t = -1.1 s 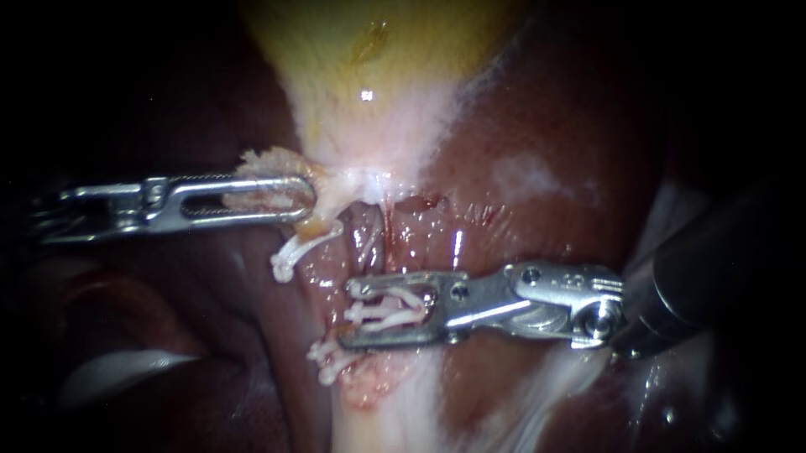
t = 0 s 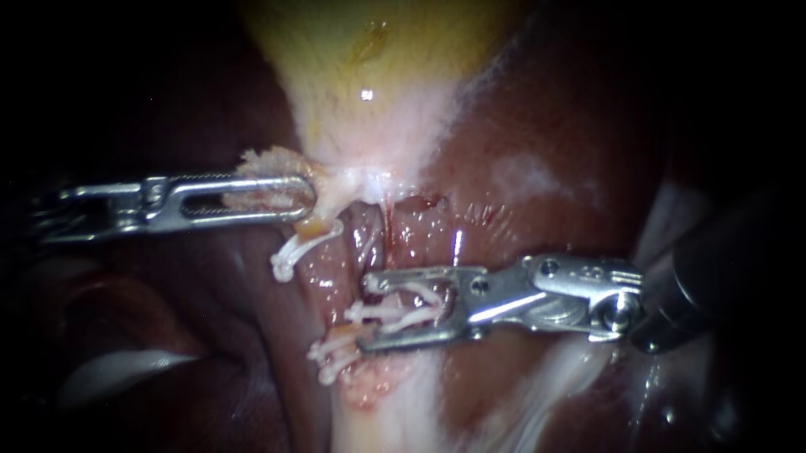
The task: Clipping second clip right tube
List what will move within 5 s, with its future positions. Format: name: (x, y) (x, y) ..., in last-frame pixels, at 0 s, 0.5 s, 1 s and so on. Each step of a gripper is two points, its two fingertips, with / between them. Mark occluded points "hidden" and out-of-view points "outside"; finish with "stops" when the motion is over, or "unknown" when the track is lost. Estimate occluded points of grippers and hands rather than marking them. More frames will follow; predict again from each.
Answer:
white surgical clip: (408, 307) (416, 301) (424, 294) (432, 288) (403, 288) (388, 292) (384, 299) (382, 304) (378, 308) stops
right gripper: (365, 279)/(360, 345) (377, 273)/(370, 337) (389, 267)/(379, 330) (401, 260)/(389, 322) (374, 261)/(362, 320) (359, 267)/(349, 325) (354, 274)/(346, 333) (350, 280)/(345, 338) (344, 289)/(340, 337) (333, 305)/(332, 328) (334, 308)/(332, 326)

